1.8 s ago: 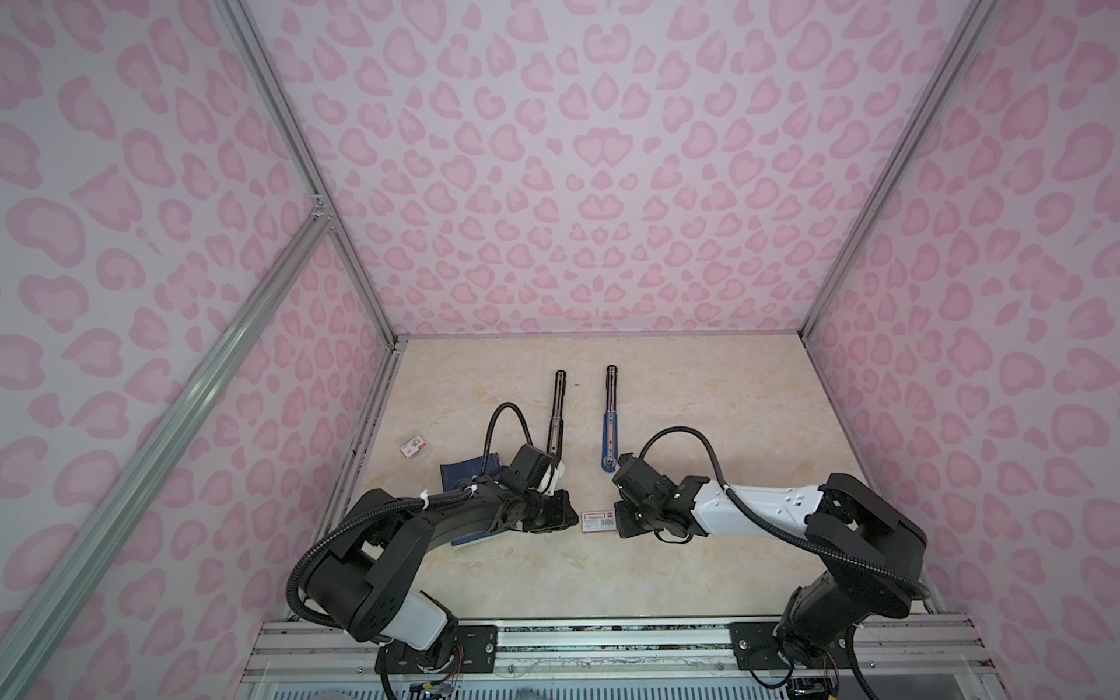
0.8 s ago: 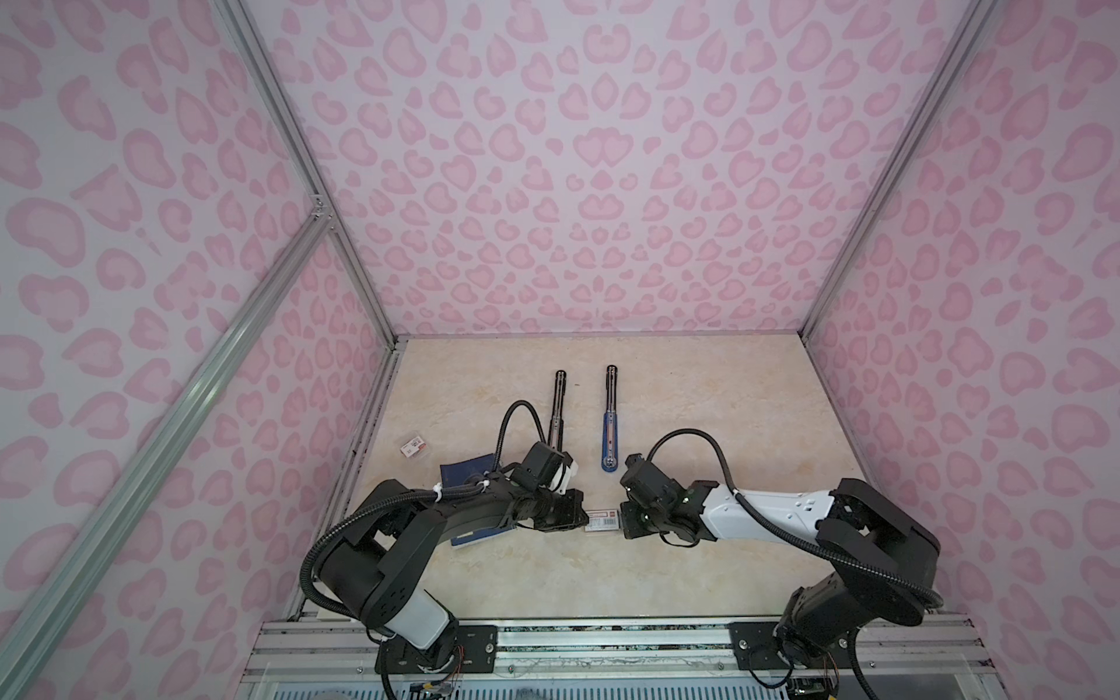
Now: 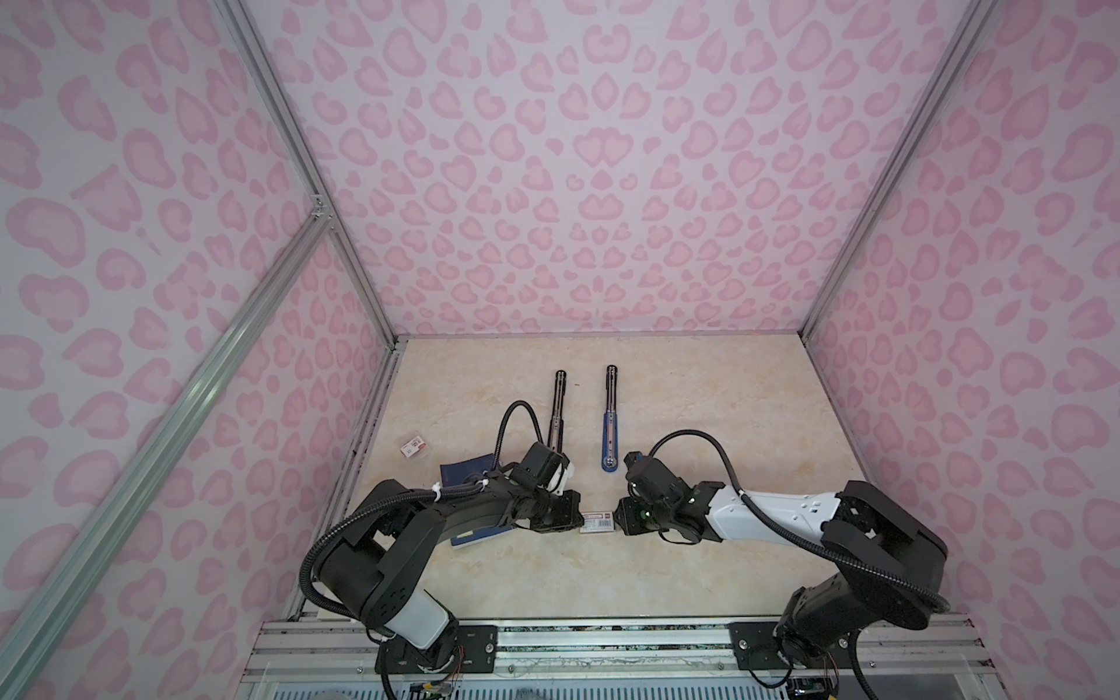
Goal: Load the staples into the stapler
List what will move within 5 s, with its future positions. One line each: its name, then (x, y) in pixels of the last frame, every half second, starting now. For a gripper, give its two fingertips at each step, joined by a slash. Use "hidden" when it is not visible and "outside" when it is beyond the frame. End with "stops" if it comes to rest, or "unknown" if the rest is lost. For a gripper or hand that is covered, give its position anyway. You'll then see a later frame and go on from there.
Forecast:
white and red staple box sleeve: (597, 521) (598, 520) (601, 518) (607, 516) (614, 514) (613, 513) (613, 513) (616, 512) stops
tray of silver staples: hidden (604, 520) (607, 518) (612, 516) (618, 514) (617, 513) (616, 513) (619, 512) stops
robot's left gripper: (582, 523)/(583, 523) (584, 522)/(585, 522) (572, 521)/(590, 519) (576, 482)/(600, 493) (594, 475)/(611, 514) (605, 500)/(613, 537) (604, 502)/(612, 533) (605, 503)/(611, 526) stops
robot's right gripper: (615, 518)/(625, 516) (625, 519)/(625, 519) (625, 519)/(626, 518) (640, 511)/(641, 511) (639, 513)/(639, 513) (636, 512)/(636, 512) (634, 512)/(635, 512) (635, 512)/(636, 512) (643, 511)/(644, 511) (647, 510)/(647, 510) (654, 510)/(654, 510)

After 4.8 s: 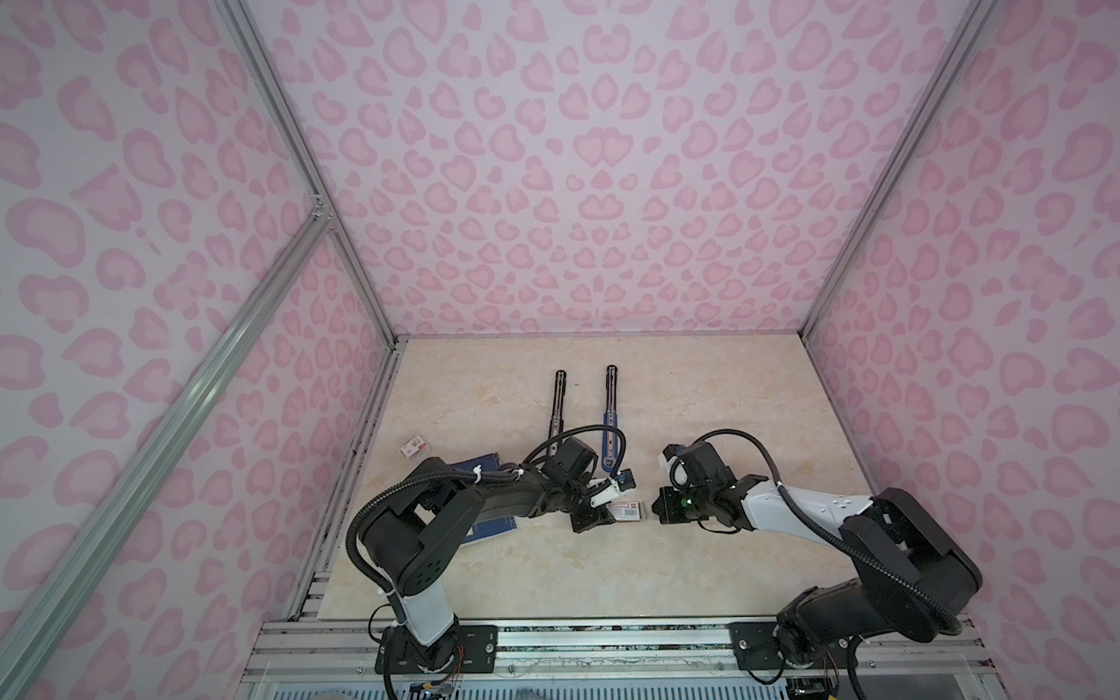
tray of silver staples: (627, 511) (628, 513) (627, 512) (627, 511) (628, 511) (637, 512) (651, 511) (658, 509) (649, 509) (631, 512) (613, 515)
robot's left gripper: (608, 506)/(612, 522) (606, 503)/(612, 526) (613, 502)/(619, 527) (622, 505)/(626, 523) (621, 508)/(624, 524) (620, 509)/(624, 526) (620, 509)/(624, 526) (610, 507)/(617, 522) (586, 502)/(600, 512) (540, 501)/(563, 506) (539, 496)/(567, 496)
robot's right gripper: (653, 510)/(653, 510) (647, 505)/(656, 505) (643, 508)/(656, 507) (643, 511)/(655, 511) (645, 511)/(645, 511) (654, 511)/(654, 511) (675, 508)/(675, 508) (681, 507)/(681, 507) (672, 507)/(672, 507) (647, 512)/(647, 512) (627, 511)/(634, 513)

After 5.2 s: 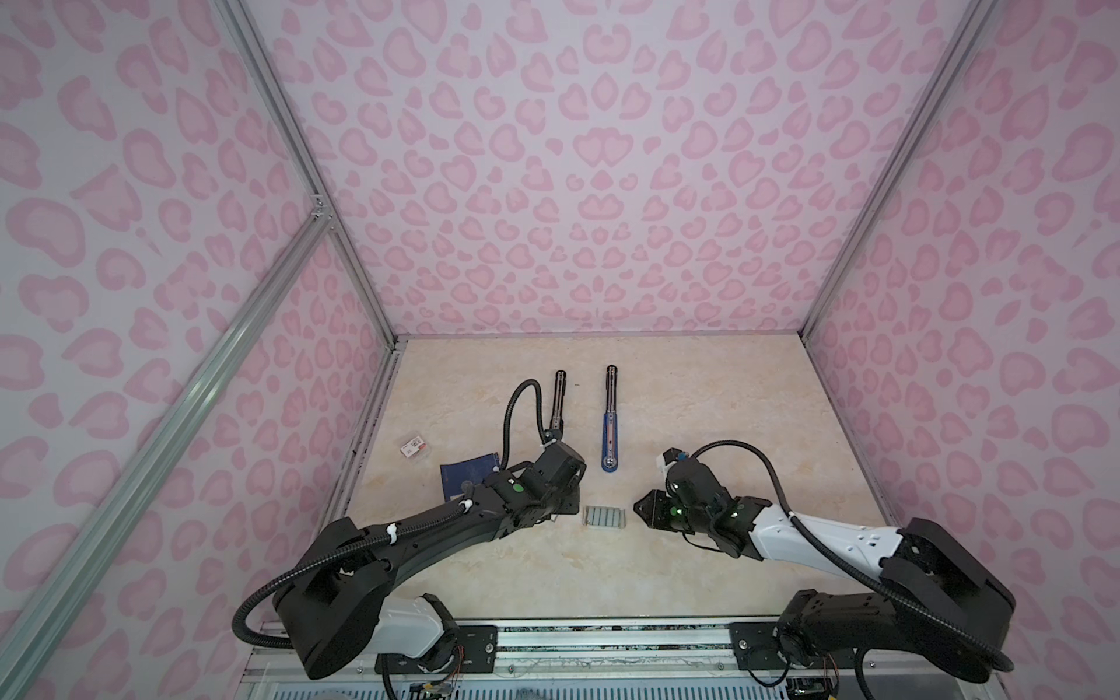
robot's left gripper: (555, 490)/(576, 490) (599, 505)/(608, 506) (613, 517)/(619, 517) (616, 518)/(623, 518) (617, 519)/(623, 520) (620, 521)/(621, 521) (620, 512)/(620, 512) (616, 514)/(616, 514) (615, 507)/(615, 507) (618, 452)/(619, 453) (618, 432)/(618, 433)
robot's right gripper: (635, 507)/(642, 508) (667, 505)/(671, 505) (677, 513)/(682, 512) (673, 518)/(678, 517) (674, 518)/(679, 517) (676, 516)/(680, 515) (678, 516)/(683, 515) (678, 515)/(682, 514) (679, 511)/(684, 511) (673, 454)/(683, 455) (656, 411)/(667, 411)

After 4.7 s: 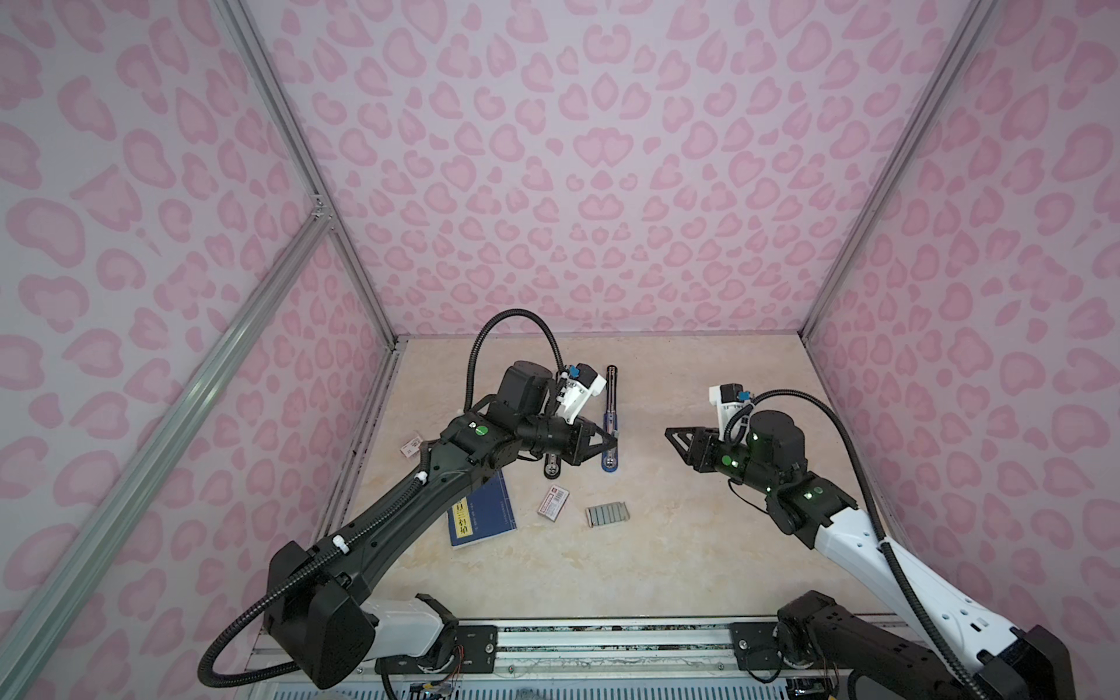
silver staple strip: (616, 441) (618, 425) (628, 437) (635, 444) stops
robot's left gripper: (615, 442)/(615, 442) (617, 429)/(617, 429) (628, 442)/(629, 442) (636, 450)/(636, 451) stops
robot's right gripper: (667, 431)/(677, 431) (652, 407)/(661, 406) (647, 422)/(650, 417) (643, 434)/(640, 425) (644, 440)/(641, 430) stops

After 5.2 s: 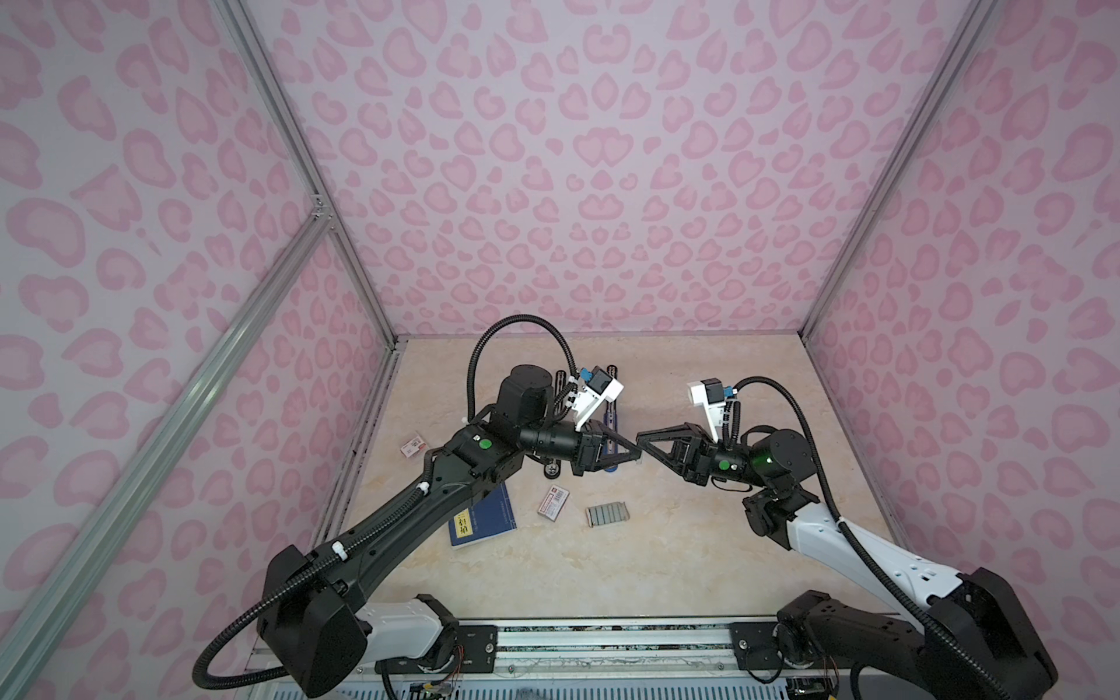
silver staple strip: (637, 446) (643, 448) (657, 458) (665, 471) (665, 472) (666, 461) (656, 439) (641, 425) hidden hidden hidden
robot's left gripper: (640, 454)/(641, 455) (630, 446)/(636, 454) (583, 431)/(607, 433) (573, 439)/(596, 437) (586, 446)/(608, 445) (596, 457)/(618, 456) (562, 461)/(588, 457) (554, 450)/(581, 444) stops
robot's right gripper: (639, 439)/(638, 437) (644, 438)/(643, 436) (657, 447)/(658, 446) (665, 458)/(667, 456) (663, 459)/(665, 458) (664, 452)/(666, 451) (656, 425)/(660, 425) (630, 404)/(635, 403) (617, 400)/(621, 399) stops

